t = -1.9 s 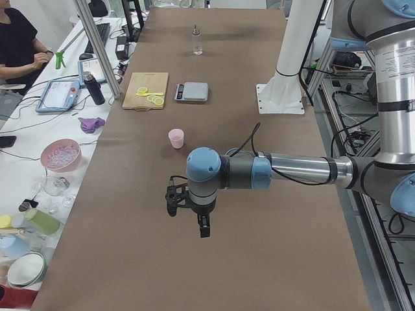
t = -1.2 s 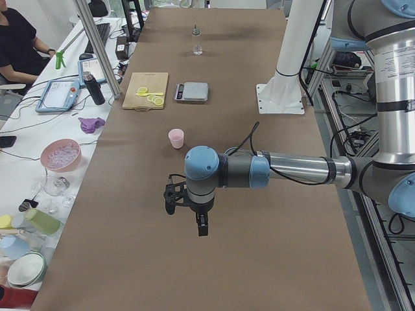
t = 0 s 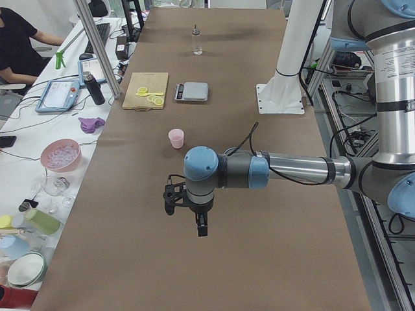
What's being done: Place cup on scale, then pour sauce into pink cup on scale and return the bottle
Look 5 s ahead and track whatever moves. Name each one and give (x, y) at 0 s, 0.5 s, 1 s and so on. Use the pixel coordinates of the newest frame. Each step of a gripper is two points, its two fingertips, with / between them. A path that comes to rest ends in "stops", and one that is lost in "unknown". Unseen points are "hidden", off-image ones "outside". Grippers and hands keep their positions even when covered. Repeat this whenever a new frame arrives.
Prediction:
robot's left gripper: (201, 232)/(200, 207) (199, 230)/(198, 206) (189, 223)/(190, 199) (182, 216)/(184, 192) (167, 188)/(167, 165) (167, 142)/(164, 125) (174, 134)/(171, 120) (174, 144)/(171, 130) (179, 145)/(177, 133) (180, 146)/(178, 136) (178, 148)/(177, 140)

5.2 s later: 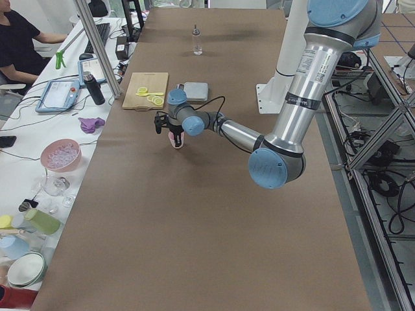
pink cup: (176, 138) (176, 138) (176, 138) (175, 134) (173, 127) (173, 117) (177, 103) (181, 89) (187, 80) (193, 82) (194, 83)
robot's left gripper: (178, 147)/(177, 142) (178, 145)/(177, 139) (178, 144)/(177, 139) (178, 145)/(178, 141) (177, 137)/(177, 137) (172, 116)/(172, 116) (179, 90)/(179, 90) (186, 79)/(186, 79) (194, 84)/(193, 84) (197, 84)/(197, 84) (199, 84)/(194, 78)

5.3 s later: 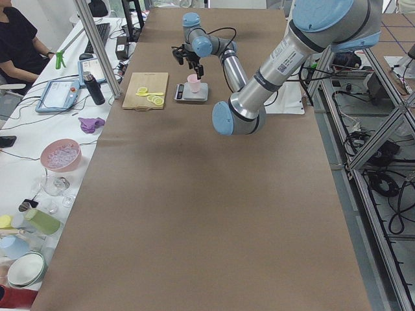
robot's left gripper: (199, 80)/(192, 70) (198, 83)/(191, 72) (198, 87)/(190, 76) (197, 92)/(190, 81) (197, 92)/(190, 81) stops
robot's right gripper: (206, 3)/outside (207, 5)/(207, 1) (204, 12)/(204, 8) (202, 13)/(200, 9) (204, 19)/(202, 14) (207, 24)/(204, 19) (206, 24)/(203, 20) (206, 31)/(203, 26) (207, 40)/(204, 33) (206, 46)/(203, 40) (204, 45)/(201, 39)

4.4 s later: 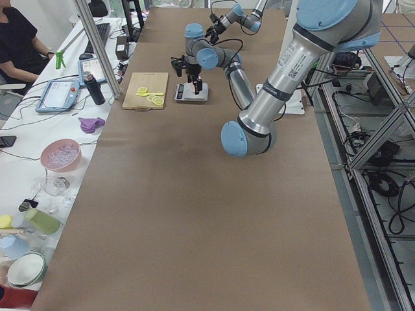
robot's right gripper: (207, 45)/(204, 38) (204, 46)/(201, 39) (202, 44)/(199, 38) (199, 44)/(197, 38) (197, 45)/(195, 38) (196, 45)/(193, 38) (193, 45)/(191, 40) (189, 39)/(187, 34) (184, 34)/(182, 29) (176, 35)/(173, 27) (180, 43)/(176, 34)

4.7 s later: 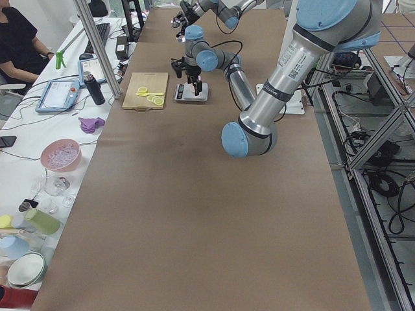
clear glass sauce bottle: (178, 29) hidden hidden hidden hidden hidden hidden hidden (189, 53) stops
robot's left gripper: (197, 95)/(190, 85) (197, 96)/(190, 85) (196, 99)/(190, 87) (196, 101)/(190, 90) (196, 103)/(190, 92) (196, 103)/(190, 92) (195, 105)/(190, 94) (192, 110)/(189, 98) (191, 117)/(190, 105) stops
robot's right gripper: (177, 36)/(173, 28) (181, 45)/(178, 36) (186, 49)/(182, 39) (190, 54)/(187, 44) (189, 59)/(187, 50) (189, 60)/(186, 52) stops

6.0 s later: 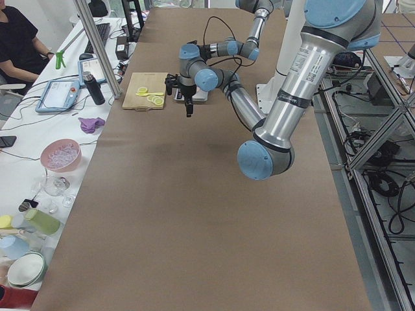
clear glass sauce bottle: hidden (184, 45) (184, 39) (184, 33) (184, 28) (185, 32) (186, 35) stops
robot's left gripper: (188, 117)/(186, 104) (182, 122)/(183, 109) (166, 150)/(173, 137) (152, 179)/(165, 165) (153, 186)/(166, 171) stops
robot's right gripper: (183, 59)/(181, 49) (180, 50)/(178, 40) (177, 40)/(176, 31) (178, 33)/(177, 26) (180, 32)/(179, 26) (181, 35)/(181, 29) (183, 38)/(183, 33) (184, 39)/(183, 34) stops

